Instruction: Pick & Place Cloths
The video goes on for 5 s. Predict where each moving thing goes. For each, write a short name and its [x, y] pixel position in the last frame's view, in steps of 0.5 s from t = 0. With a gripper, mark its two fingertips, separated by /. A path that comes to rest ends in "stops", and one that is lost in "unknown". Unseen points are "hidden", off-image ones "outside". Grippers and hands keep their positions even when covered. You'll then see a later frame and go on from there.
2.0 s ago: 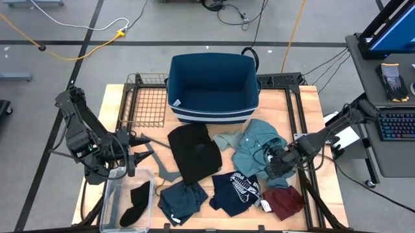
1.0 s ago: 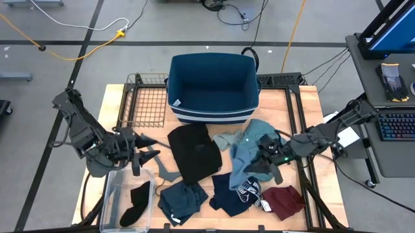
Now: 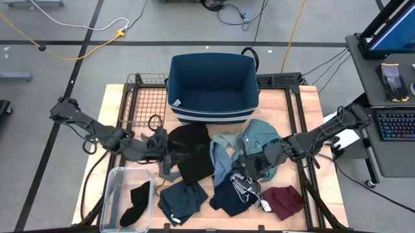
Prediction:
blue sock: [220, 161] [220, 158] [220, 154] [219, 151] [219, 149] [215, 150] [210, 154] [204, 157] [175, 174] [146, 191] [123, 204]
robot's left gripper: [190, 147]/[192, 155] [206, 148]/[207, 154] [218, 150]/[218, 154] [219, 151]/[218, 156] [220, 148]/[219, 153] [220, 146]/[219, 151] [219, 151]/[219, 151] [207, 159]/[207, 159] [178, 175]/[178, 175] [147, 198]/[147, 198] [130, 206]/[130, 206]
robot's right gripper: [223, 171]/[223, 171] [221, 168]/[221, 168] [219, 164]/[219, 164] [217, 157]/[217, 157] [217, 157]/[217, 157] [212, 155]/[212, 155] [210, 156]/[209, 155] [215, 165]/[215, 160] [224, 165]/[223, 159] [225, 162]/[225, 161] [223, 158]/[223, 158]

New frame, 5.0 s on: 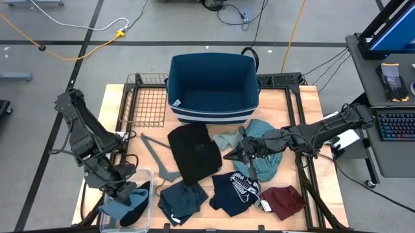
blue sock: [123, 204] [126, 195] [132, 190] [133, 193] [134, 195] [134, 197] stops
robot's left gripper: [130, 206]/[130, 206] [132, 196]/[132, 197] [133, 193]/[133, 193] [131, 195]/[131, 196] [132, 195]/[132, 196] [131, 193]/[133, 200] [128, 197]/[131, 207] [145, 170]/[144, 180] [150, 147]/[147, 158] [153, 136]/[152, 147] [147, 131]/[146, 141]
robot's right gripper: [223, 158]/[223, 158] [223, 157]/[223, 157] [223, 156]/[223, 156] [223, 155]/[223, 155] [223, 155]/[223, 155] [223, 155]/[222, 154] [223, 156]/[222, 153] [223, 157]/[222, 154] [227, 158]/[227, 155] [230, 151]/[230, 149] [228, 154]/[227, 148]

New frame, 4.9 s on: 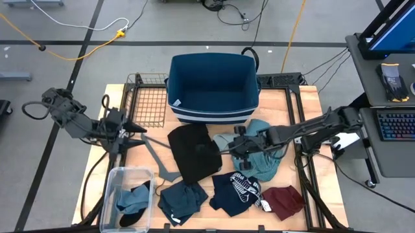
pale green sock: [228, 140] [228, 140] [228, 140] [228, 140] [227, 140] [224, 140] [218, 142] [206, 148] [208, 154] [210, 159] [218, 161]
robot's left gripper: [148, 131]/[147, 142] [146, 134]/[142, 144] [144, 136]/[140, 146] [144, 138]/[138, 148] [144, 138]/[139, 148] [149, 143]/[145, 153] [159, 148]/[157, 158] [171, 143]/[171, 153] [188, 149]/[187, 160] [203, 154]/[201, 165] [214, 151]/[213, 161]
robot's right gripper: [229, 153]/[228, 148] [226, 152]/[225, 143] [226, 148]/[227, 138] [227, 148]/[228, 140] [227, 147]/[227, 147] [226, 145]/[226, 145] [224, 139]/[224, 139] [211, 144]/[211, 144] [210, 151]/[210, 151] [211, 155]/[211, 155] [211, 155]/[211, 155]

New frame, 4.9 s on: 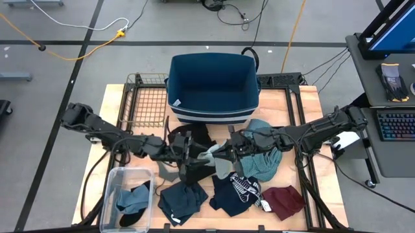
pale green sock: [217, 160] [223, 168] [221, 165] [214, 177] [190, 172] [165, 177] [141, 189] [131, 194] stops
robot's left gripper: [211, 150]/[210, 161] [223, 154]/[221, 165] [225, 160]/[225, 162] [218, 174]/[218, 174] [194, 171]/[194, 171] [173, 172]/[173, 172] [153, 186]/[153, 186] [141, 189]/[141, 189] [141, 189]/[141, 189] [144, 183]/[144, 183] [142, 185]/[142, 185]
robot's right gripper: [211, 155]/[211, 155] [211, 156]/[211, 156] [211, 156]/[211, 156] [215, 169]/[214, 165] [225, 176]/[223, 172] [226, 175]/[226, 175] [226, 175]/[226, 175] [224, 173]/[224, 173] [221, 165]/[221, 165] stops

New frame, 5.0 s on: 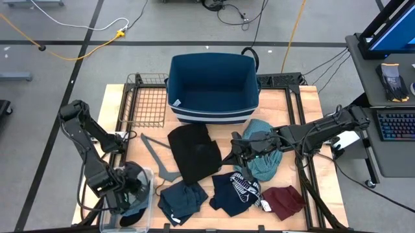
pale green sock: [132, 193] [132, 194] [132, 197] [131, 199] [131, 203] stops
robot's left gripper: [142, 185]/[142, 185] [146, 181]/[146, 181] [142, 185]/[142, 185] [141, 189]/[145, 192] [135, 189]/[141, 193] [152, 173]/[153, 178] [158, 164]/[159, 169] [163, 153]/[165, 160] [165, 147]/[167, 154] stops
robot's right gripper: [221, 164]/[221, 164] [221, 164]/[221, 164] [221, 164]/[221, 164] [221, 164]/[221, 164] [221, 164]/[221, 164] [221, 164]/[221, 164] [227, 168]/[227, 168] [240, 184]/[240, 184] [265, 194]/[265, 194] [274, 195]/[274, 191] [278, 198]/[277, 188]

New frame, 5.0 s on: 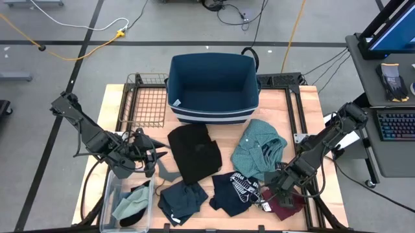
maroon cloth with tag: [283, 202] [283, 202] [283, 202] [284, 202] [273, 197] [256, 187] [238, 178] [237, 156] [232, 147] [225, 146] [220, 146]
robot's left gripper: [166, 146]/[168, 152] [166, 146]/[168, 152] [166, 146]/[168, 152] [166, 145]/[168, 152] [166, 146]/[168, 152] [168, 147]/[170, 153] [176, 149]/[177, 155] [193, 149]/[193, 156] [215, 147]/[211, 157] [219, 141]/[215, 151] [218, 141]/[212, 151]
robot's right gripper: [277, 198]/[277, 188] [275, 198]/[276, 189] [274, 195]/[276, 187] [277, 190]/[278, 189] [278, 206]/[278, 206] [262, 201]/[262, 201] [247, 170]/[247, 170] [248, 144]/[248, 144] [241, 137]/[241, 137] [225, 142]/[225, 142] [212, 151]/[212, 151]

